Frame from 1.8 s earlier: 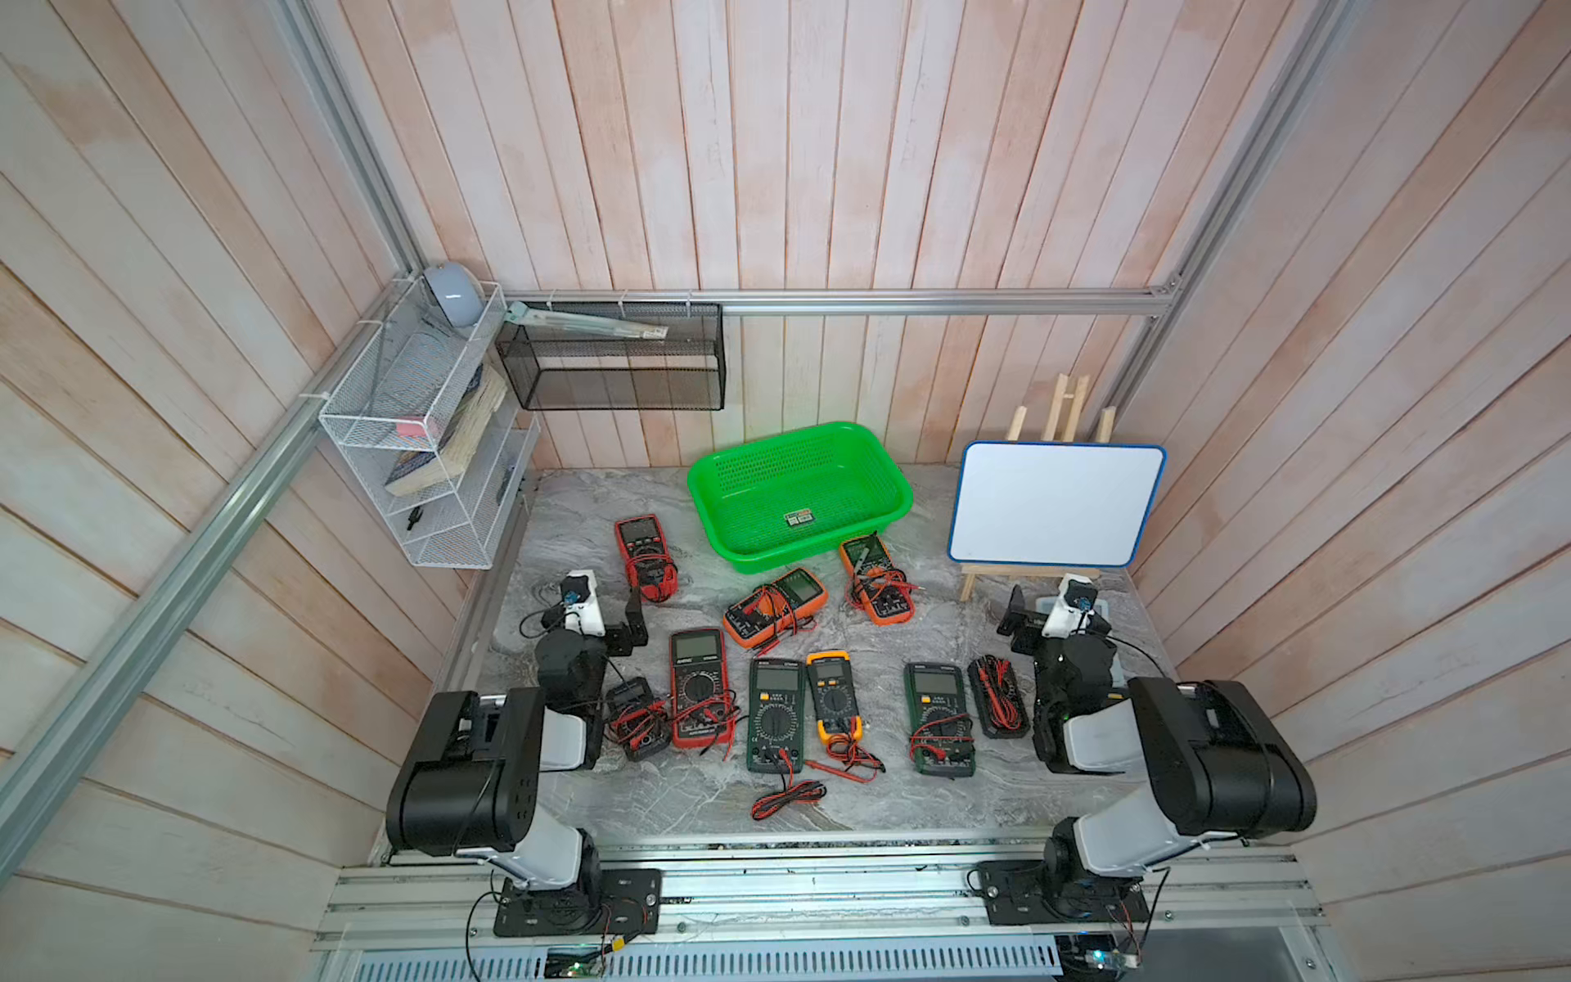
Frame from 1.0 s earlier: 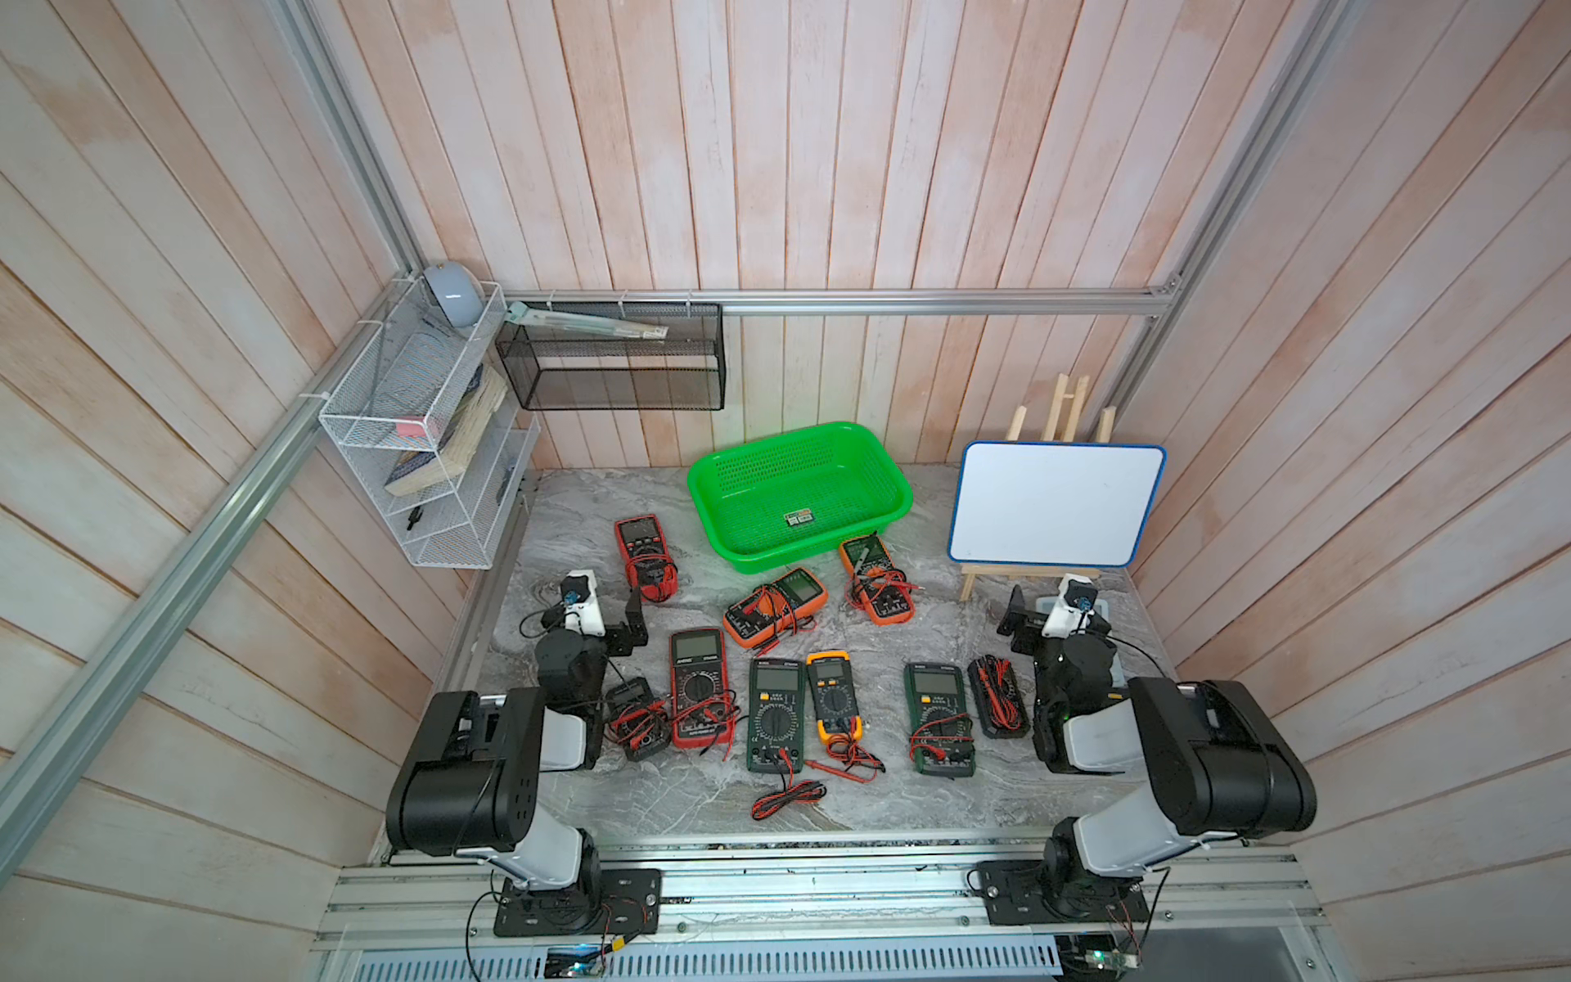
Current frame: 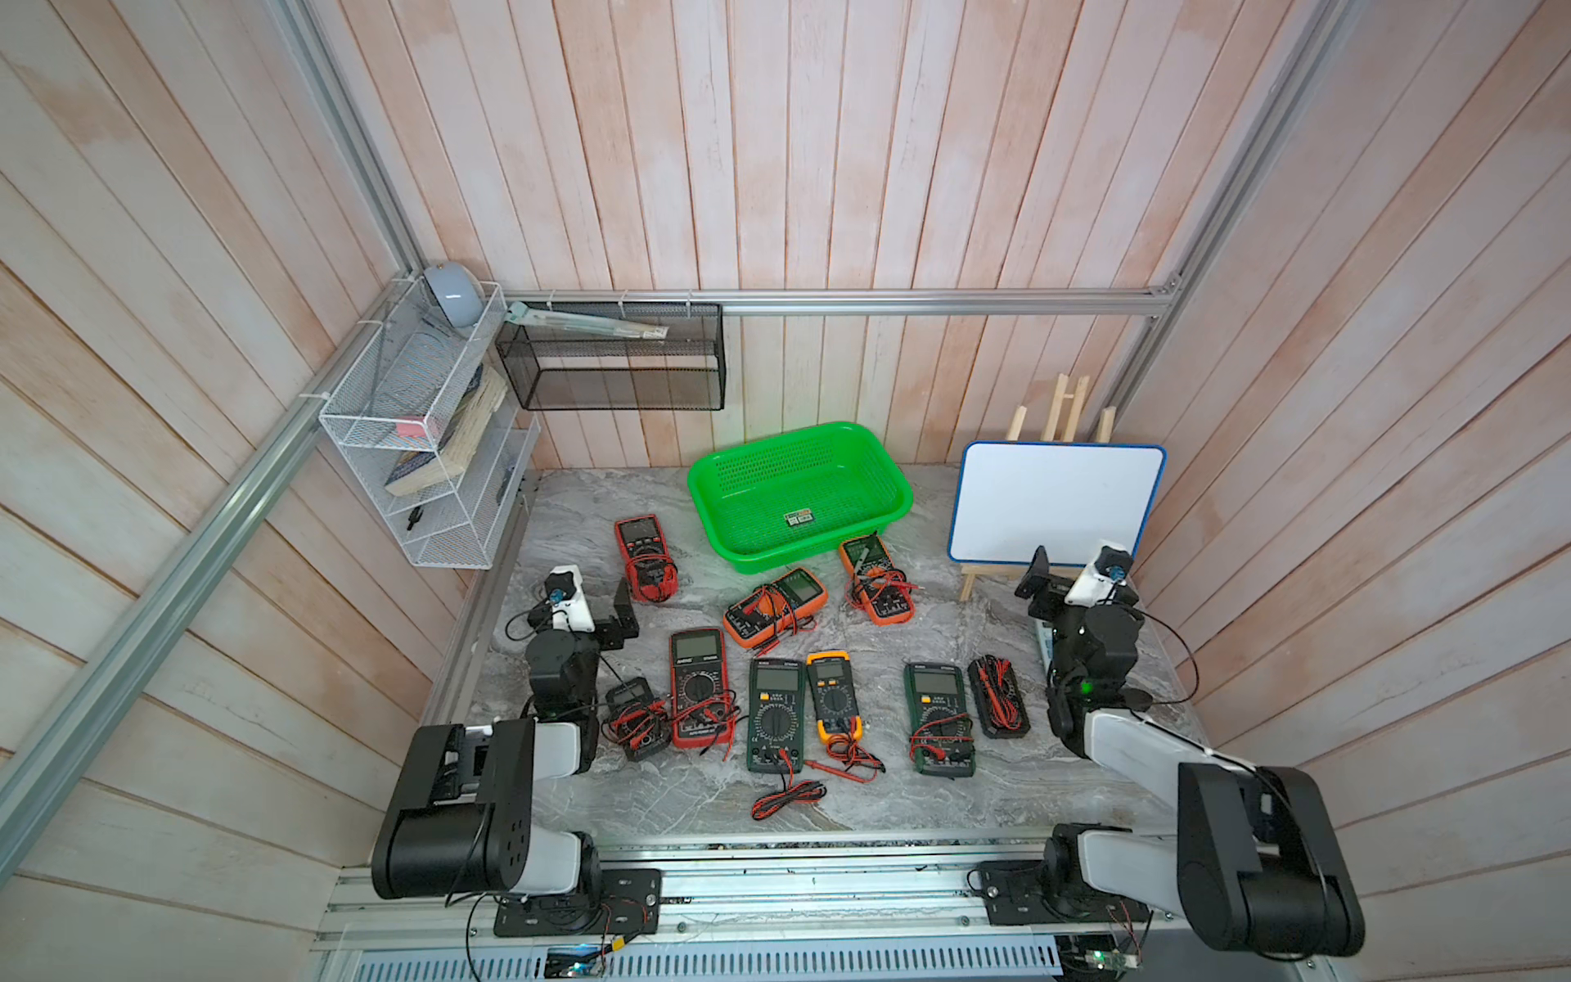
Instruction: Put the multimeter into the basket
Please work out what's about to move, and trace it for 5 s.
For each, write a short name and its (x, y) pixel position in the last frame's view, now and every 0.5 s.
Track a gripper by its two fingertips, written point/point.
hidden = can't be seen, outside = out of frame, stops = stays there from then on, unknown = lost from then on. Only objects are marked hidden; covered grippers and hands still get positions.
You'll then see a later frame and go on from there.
small red multimeter: (646, 557) (646, 557) (646, 557) (646, 557) (646, 557) (647, 558) (648, 561) (646, 562) (662, 522) (721, 472) (753, 472)
robot's left gripper: (563, 587)/(624, 582) (559, 543)/(625, 537) (572, 505)/(634, 492) (603, 521)/(658, 503) (619, 545)/(671, 529) (624, 566)/(675, 552) (631, 567)/(672, 555) (626, 573)/(668, 559) (630, 530)/(673, 513) (703, 464)/(747, 449) (732, 475)/(773, 461)
robot's right gripper: (1039, 551)/(1103, 569) (1039, 552)/(1086, 578) (930, 605)/(974, 615) (884, 602)/(933, 613) (875, 592)/(926, 602) (881, 583)/(932, 595) (871, 524)/(920, 537) (855, 473)/(903, 487) (855, 467)/(903, 481) (861, 498)/(909, 511) (865, 500)/(914, 512)

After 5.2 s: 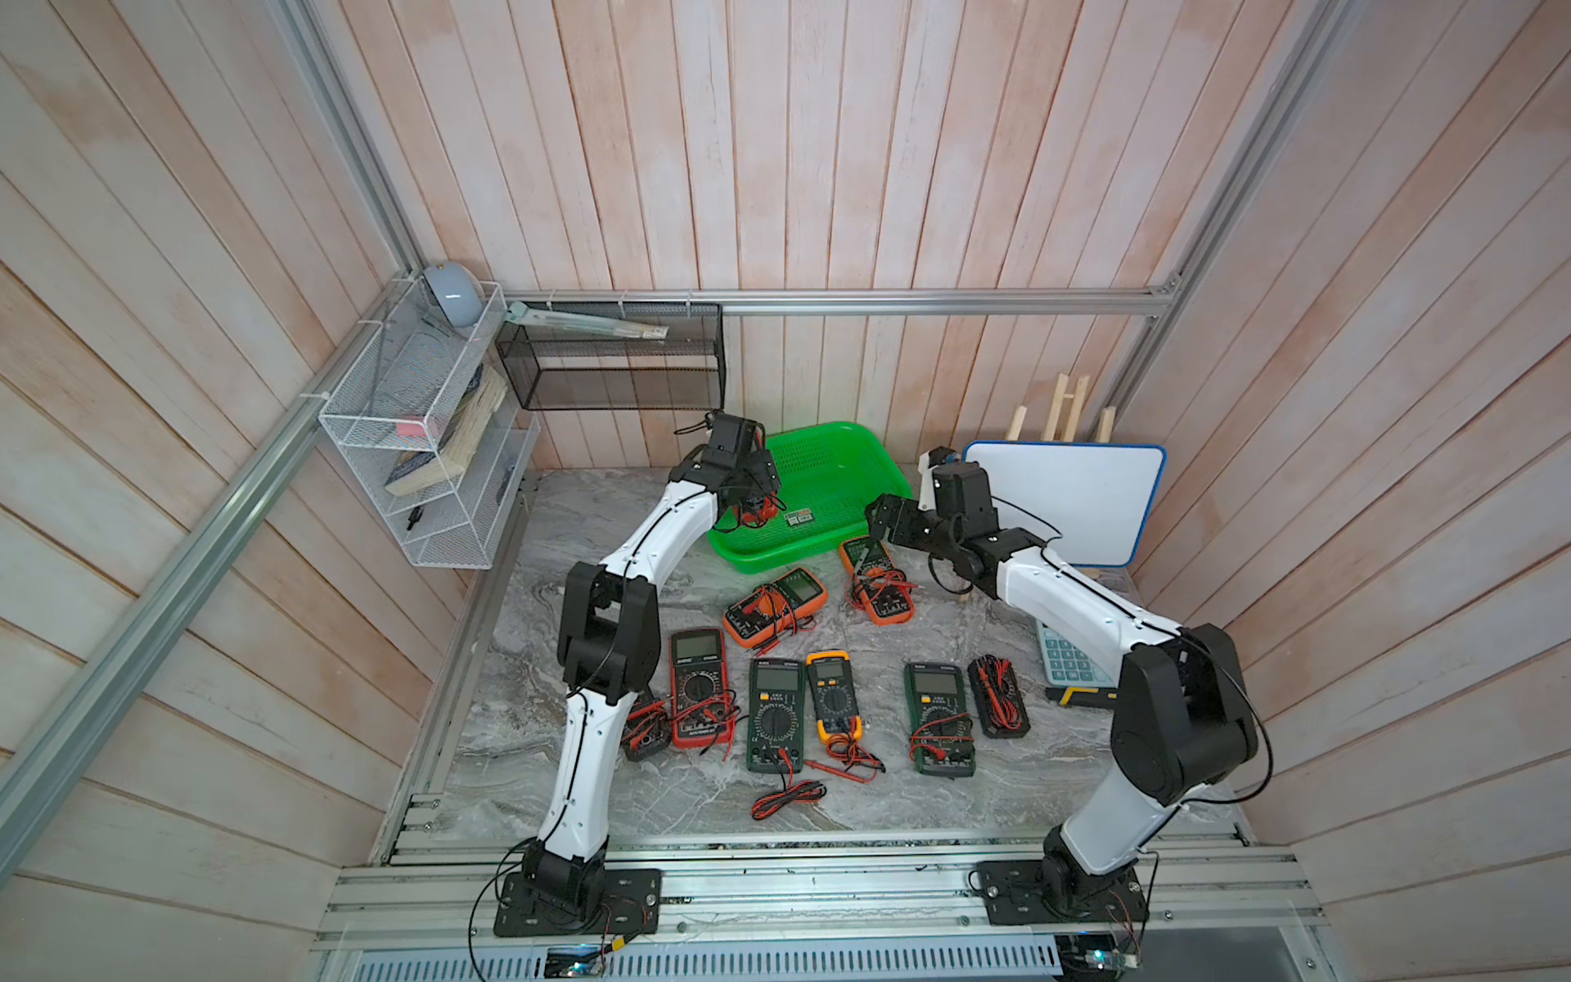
green plastic basket: (800, 493) (795, 493) (758, 501) stops
small red multimeter: (754, 484) (749, 511) (714, 523) stops
robot's left gripper: (729, 483)/(770, 469) (725, 512)/(766, 500) (695, 530)/(736, 519) (684, 510)/(734, 495) (705, 472)/(760, 464) (731, 528)/(786, 541) (751, 588)/(798, 617) stops
robot's right gripper: (866, 510)/(915, 521) (867, 516)/(915, 528) (851, 525)/(898, 536) (849, 521)/(896, 532) (850, 521)/(896, 533) (865, 554)/(912, 569) (873, 572)/(920, 588) (877, 572)/(925, 588) (877, 574)/(924, 591) (881, 562)/(928, 580) (883, 558)/(930, 575)

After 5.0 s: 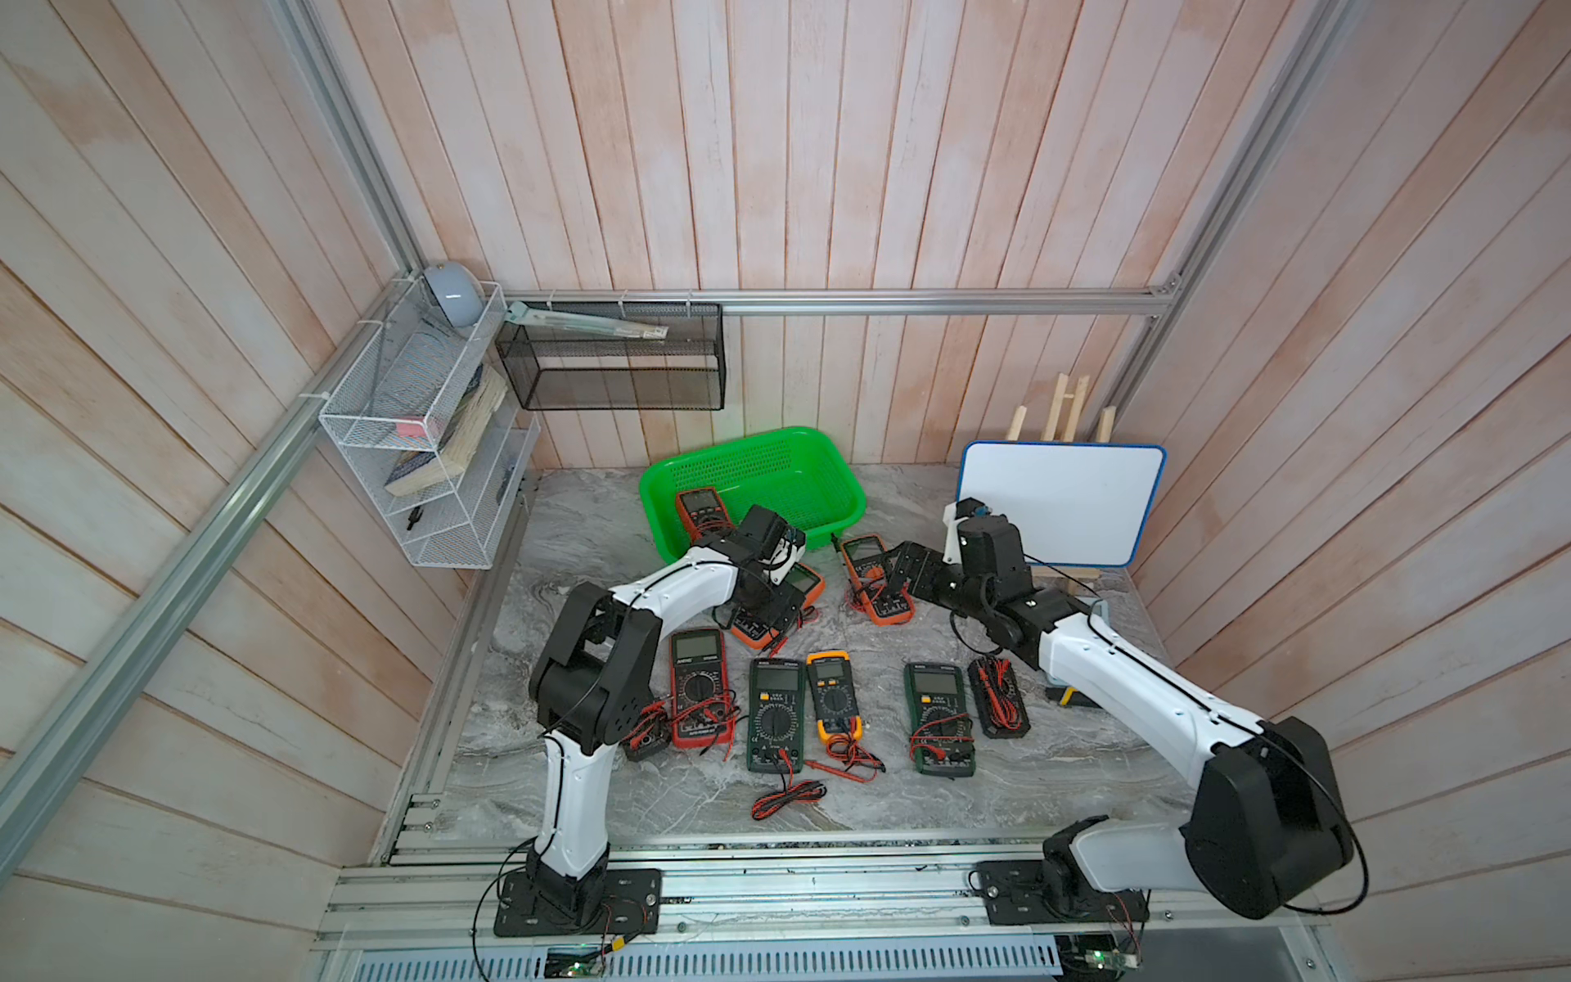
orange multimeter with wrapped leads: (776, 606) (781, 597) (788, 562) (779, 468) (783, 479) (779, 483) (767, 505) (749, 521) stops
robot's left gripper: (756, 594)/(795, 618) (756, 585)/(796, 608) (762, 554)/(806, 572) (755, 462)/(803, 462) (759, 480)/(802, 471) (751, 481)/(791, 466) (736, 516)/(776, 501) (718, 533)/(758, 517) (719, 504)/(766, 483) (766, 477)/(813, 463) (783, 488)/(826, 476)
robot's right gripper: (883, 558)/(930, 575) (881, 554)/(928, 572) (877, 545)/(924, 563) (869, 538)/(915, 556) (866, 528)/(912, 544) (866, 530)/(912, 545) (866, 530)/(912, 546) (858, 534)/(904, 549) (859, 535)/(905, 550) (865, 537)/(912, 551) (869, 542)/(917, 556)

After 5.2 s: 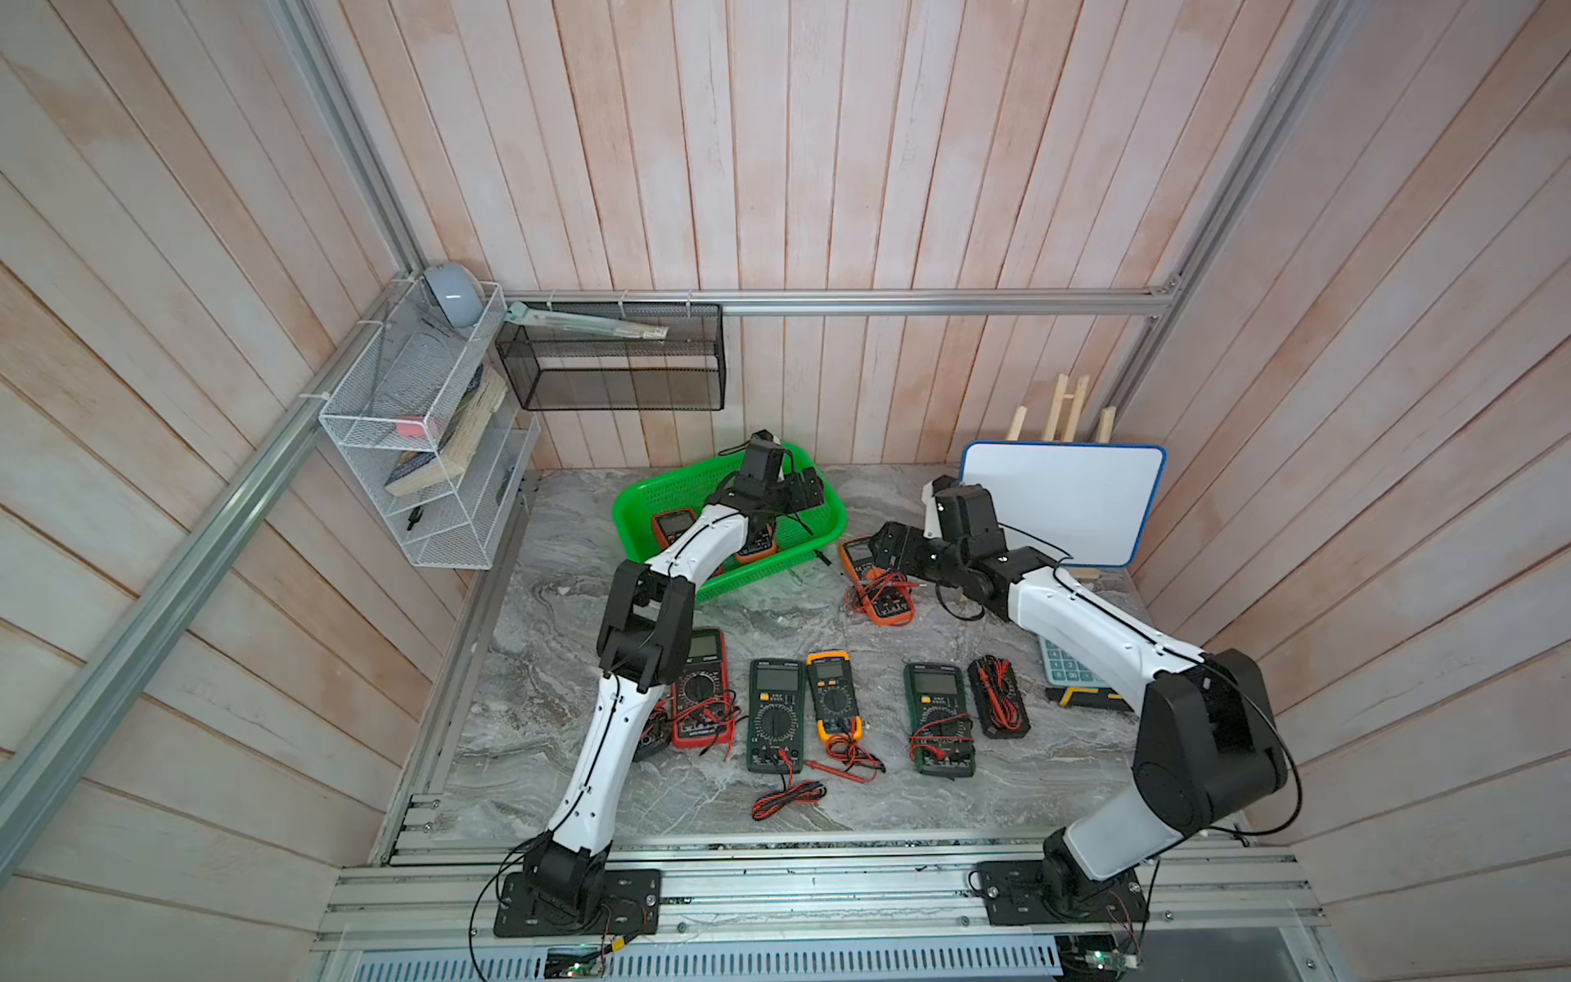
robot's left gripper: (777, 495)/(821, 482) (750, 504)/(797, 489) (764, 470)/(813, 458) (791, 492)/(838, 486) (799, 502)/(845, 498) (804, 510)/(849, 506) (816, 536)/(858, 532) (820, 544)/(862, 543) (808, 504)/(856, 504) (756, 506)/(806, 499) (744, 532)/(792, 522)
robot's right gripper: (870, 542)/(918, 556) (873, 540)/(922, 553) (880, 566)/(934, 570) (882, 591)/(935, 589) (868, 586)/(918, 579) (851, 588)/(900, 580) (852, 589)/(897, 583) (871, 621)/(922, 619) (860, 581)/(912, 575) (854, 592)/(903, 580) (845, 604)/(892, 590)

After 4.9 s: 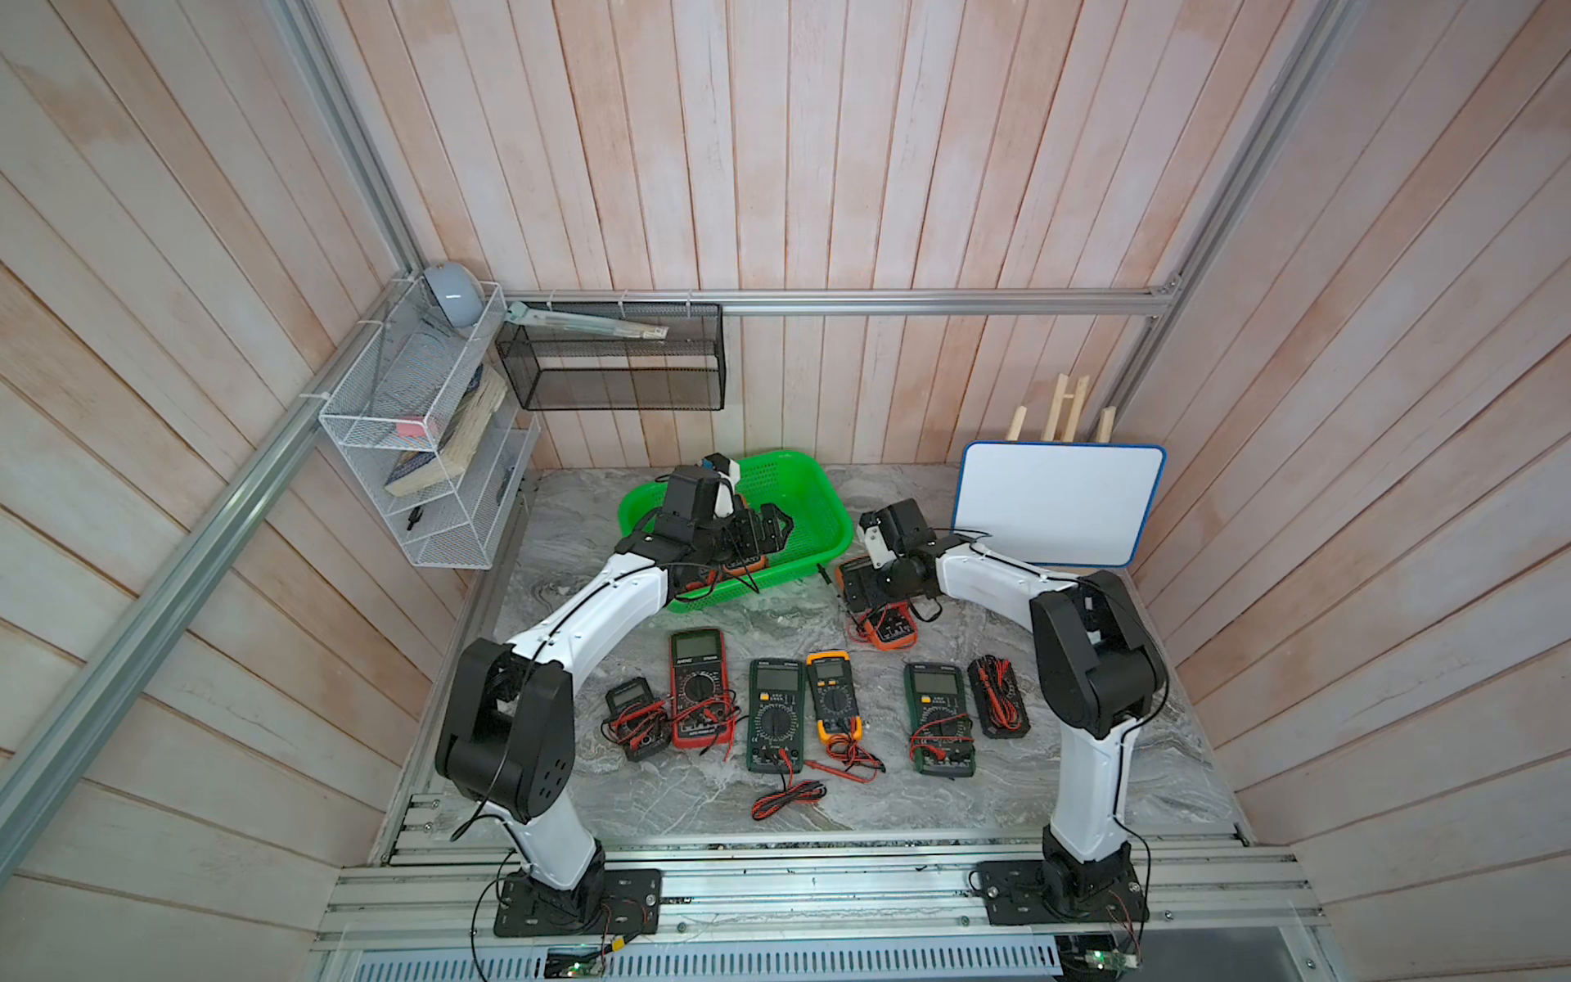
green plastic basket: (736, 528) (736, 528) (736, 528) (736, 528) (738, 528) (743, 531) (756, 541) stops
orange multimeter with wrapped leads: (876, 604) (881, 603) (894, 588) (859, 513) (822, 504) (801, 519) (812, 544) stops
robot's left gripper: (743, 534)/(792, 524) (744, 525)/(792, 514) (718, 530)/(767, 516) (653, 551)/(700, 525) (643, 551)/(690, 523) (649, 555)/(695, 527) (655, 554)/(700, 528) (660, 561)/(706, 537) (675, 599)/(727, 582) (676, 639)/(733, 627) (669, 657)/(726, 645)
robot's right gripper: (845, 597)/(892, 584) (849, 606)/(890, 595) (860, 581)/(905, 572) (829, 500)/(873, 497) (779, 471)/(820, 468) (766, 518)/(806, 509) (787, 549)/(829, 541) (789, 524)/(839, 519) (795, 510)/(848, 507) (810, 583)/(856, 584) (796, 600)/(839, 600)

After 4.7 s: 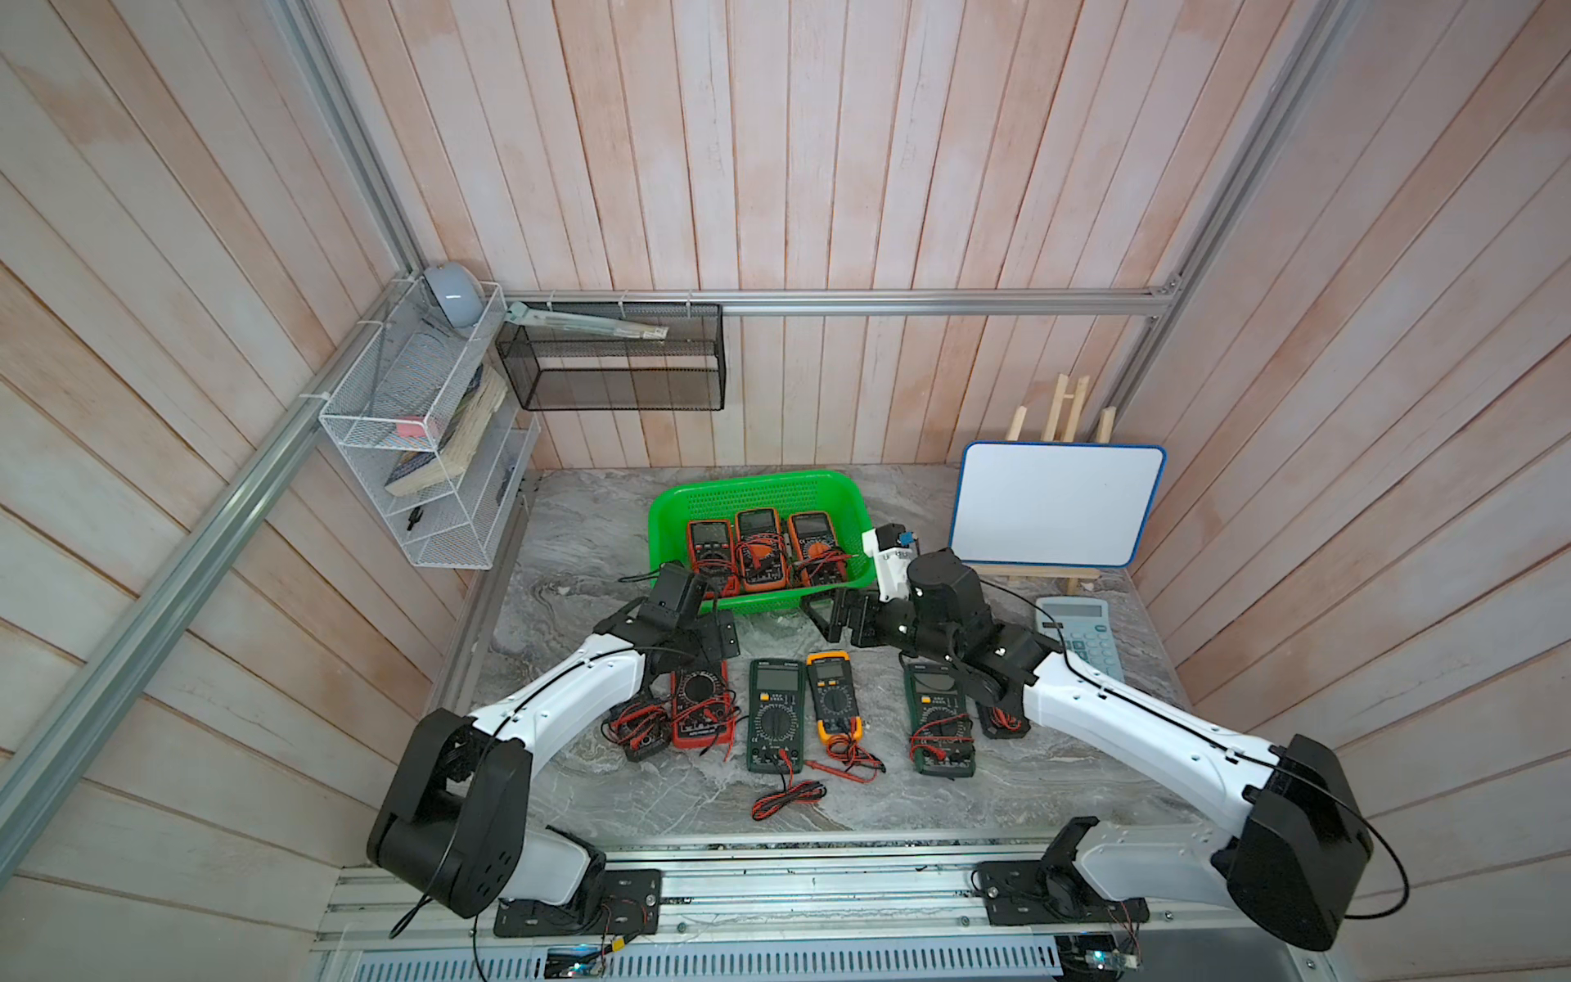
large red multimeter: (702, 687) (702, 687) (702, 687) (704, 683) (704, 679) (706, 649) (702, 597) (696, 541) (697, 494) (700, 466) (704, 512)
robot's left gripper: (675, 647)/(732, 635) (668, 661)/(725, 649) (672, 666)/(729, 657) (676, 659)/(730, 653) (677, 658)/(732, 650) (675, 625)/(733, 614) (667, 563)/(727, 552) (652, 506)/(715, 497) (656, 487)/(717, 480) (656, 423)/(718, 416) (674, 492)/(728, 489)
robot's right gripper: (802, 601)/(846, 600) (792, 603)/(835, 603) (791, 603)/(834, 604) (792, 602)/(835, 603) (792, 603)/(835, 603) (789, 606)/(833, 607) (788, 608)/(832, 609) (789, 612)/(833, 614) (788, 614)/(832, 616) (788, 616)/(832, 618) (797, 630)/(841, 633)

